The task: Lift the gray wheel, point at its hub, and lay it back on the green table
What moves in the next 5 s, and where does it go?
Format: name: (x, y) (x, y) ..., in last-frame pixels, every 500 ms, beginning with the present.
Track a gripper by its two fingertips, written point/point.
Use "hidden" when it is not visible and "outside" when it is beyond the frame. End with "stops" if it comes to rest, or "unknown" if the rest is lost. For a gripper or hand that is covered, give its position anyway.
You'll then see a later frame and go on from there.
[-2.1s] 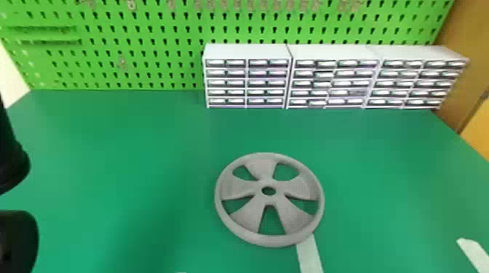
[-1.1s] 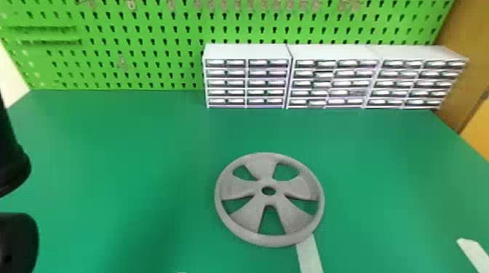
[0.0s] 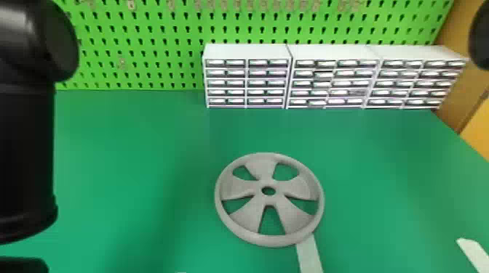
robot's left gripper: outside outside outside (88, 65)/(143, 63) (104, 111)/(153, 109) (119, 131)/(164, 129) (133, 140)/(177, 140) (137, 137)/(180, 138) (138, 134)/(182, 136) stops
robot's right gripper: outside outside outside (378, 67)/(432, 68) (368, 111)/(417, 111) (370, 132)/(419, 132) (369, 146)/(416, 146) (366, 143)/(414, 144) stops

